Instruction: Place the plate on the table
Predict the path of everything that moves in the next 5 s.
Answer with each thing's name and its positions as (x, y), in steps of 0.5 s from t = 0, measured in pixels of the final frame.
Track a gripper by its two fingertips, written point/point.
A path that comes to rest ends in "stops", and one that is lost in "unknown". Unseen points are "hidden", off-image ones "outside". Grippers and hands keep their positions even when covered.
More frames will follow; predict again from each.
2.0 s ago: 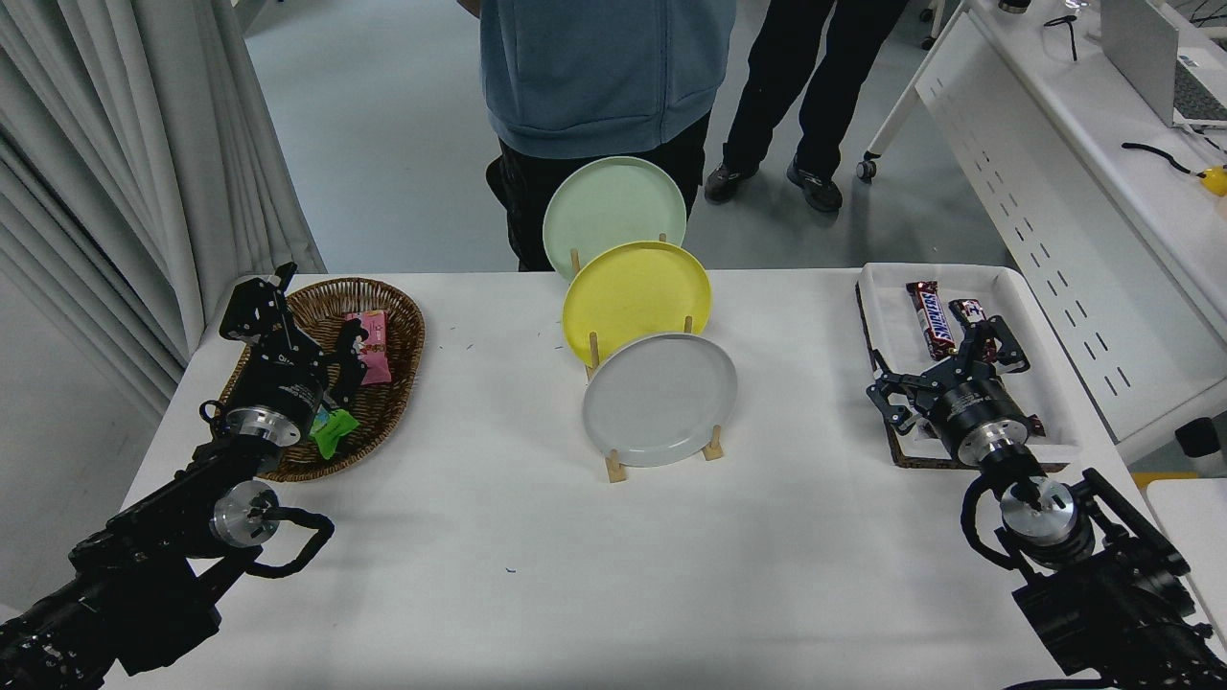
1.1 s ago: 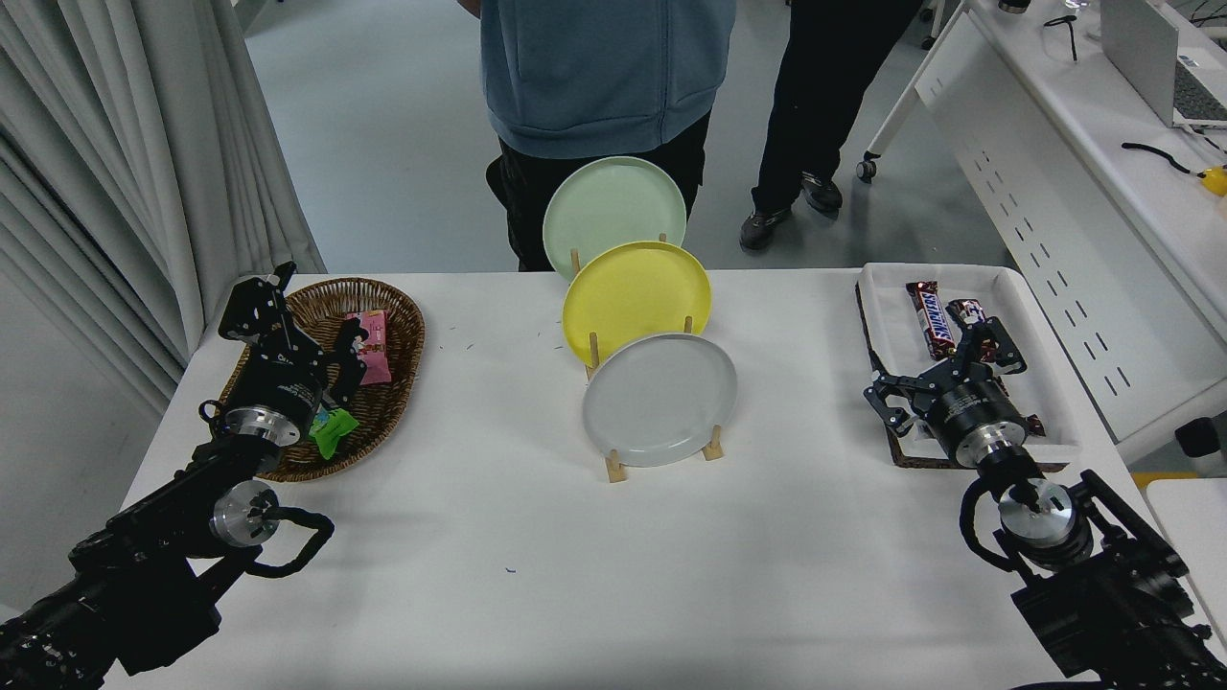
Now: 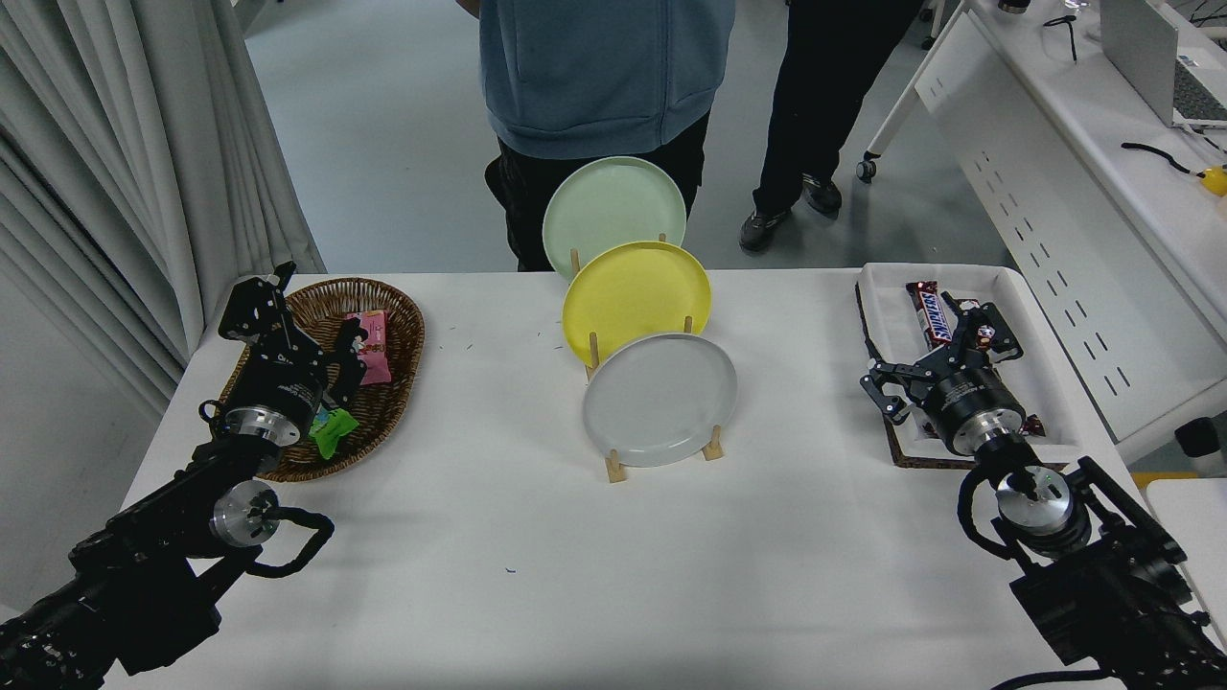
robot's right gripper: (950, 300)/(879, 342) (982, 284)/(911, 329) (1047, 237)/(993, 302) (1039, 201)/(1015, 277) (905, 236)/(916, 313) (861, 266)/(883, 342) (822, 251)/(839, 330) (747, 291)/(760, 374) (703, 284)/(716, 365) (684, 279)/(688, 359) (677, 291)/(673, 369)

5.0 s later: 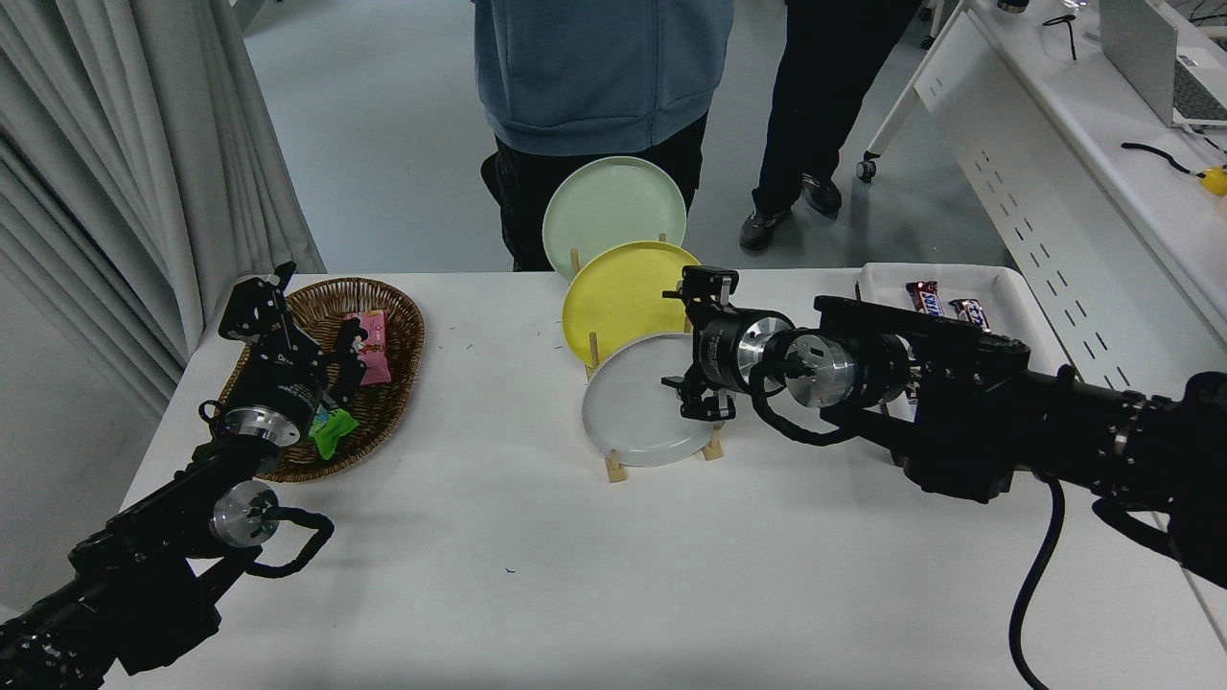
robot's right gripper: (677, 291)/(673, 369) (684, 286)/(674, 361) (686, 290)/(677, 348) (685, 292)/(677, 343) (681, 306)/(674, 351) (676, 312)/(672, 344) (675, 318)/(671, 344) (673, 320)/(670, 342) (676, 321)/(674, 337) (673, 326)/(673, 327) (679, 314)/(679, 314)

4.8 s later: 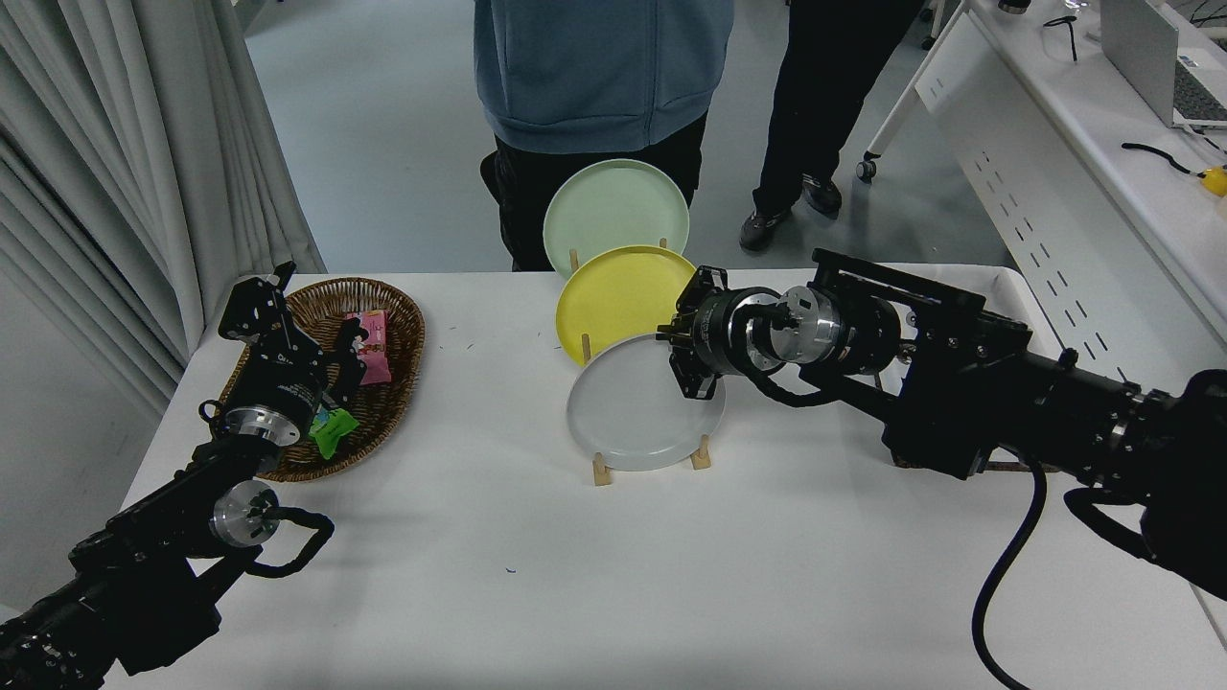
grey plate: (644, 402) (661, 353) (647, 278) (615, 240) (564, 320) (545, 469) (559, 542) (576, 549) (593, 561) stops
robot's right gripper: (672, 329)/(672, 329) (688, 270)/(688, 270) (688, 181)/(688, 181) (649, 130)/(649, 130) (598, 221)/(598, 221) (580, 389)/(580, 389) (597, 458)/(597, 458) (618, 465)/(618, 465) (642, 481)/(642, 481) (639, 482)/(639, 482) (646, 493)/(646, 493)

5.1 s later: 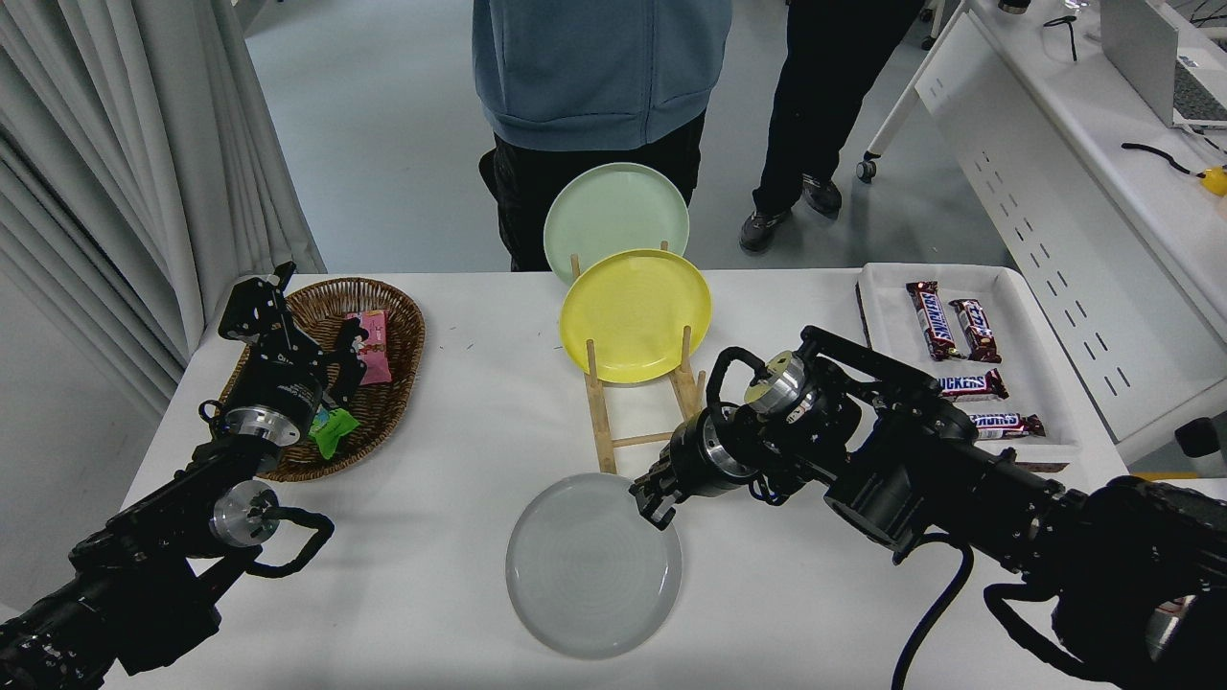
robot's right gripper: (647, 495)/(647, 495) (656, 499)/(656, 499) (667, 514)/(667, 514) (666, 506)/(666, 506) (689, 474)/(649, 530) (684, 470)/(644, 528) (647, 474)/(620, 546) (560, 401)/(549, 486) (593, 228)/(587, 318) (706, 60)/(668, 152) (821, 36)/(757, 118)

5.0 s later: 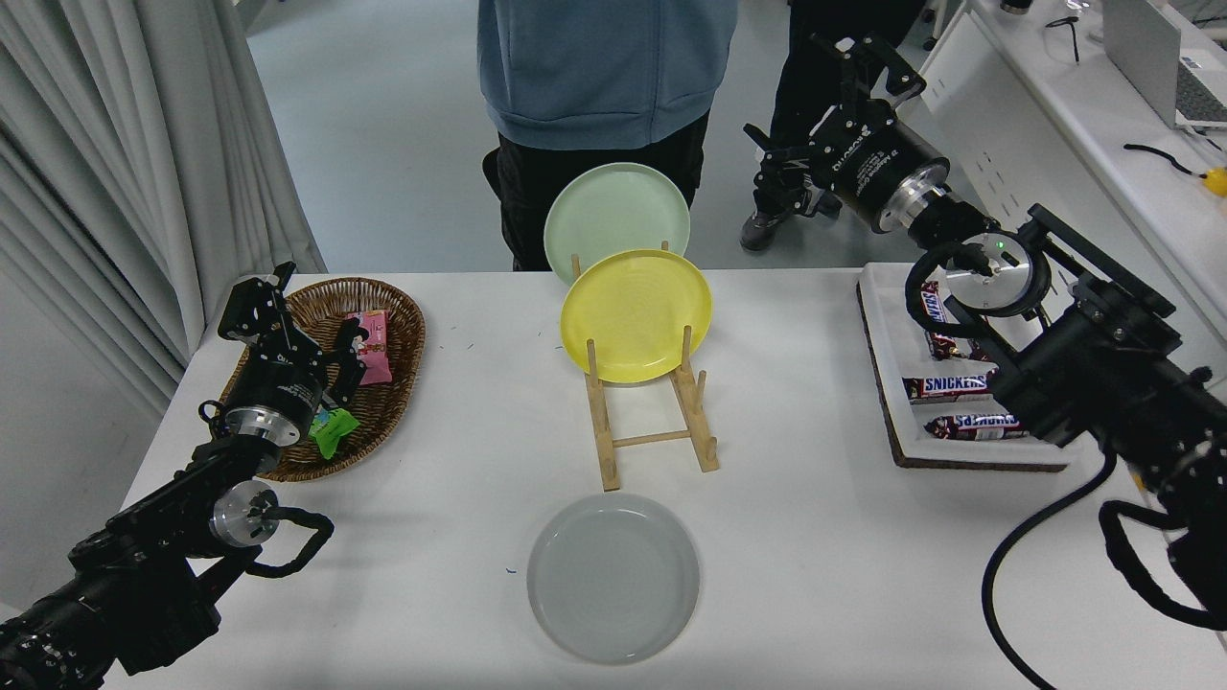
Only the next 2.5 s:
robot's right gripper: (817, 36)/(754, 119) (908, 143)/(838, 202) (918, 242)/(847, 285) (912, 278)/(844, 320) (916, 280)/(848, 322) (933, 274)/(864, 319)

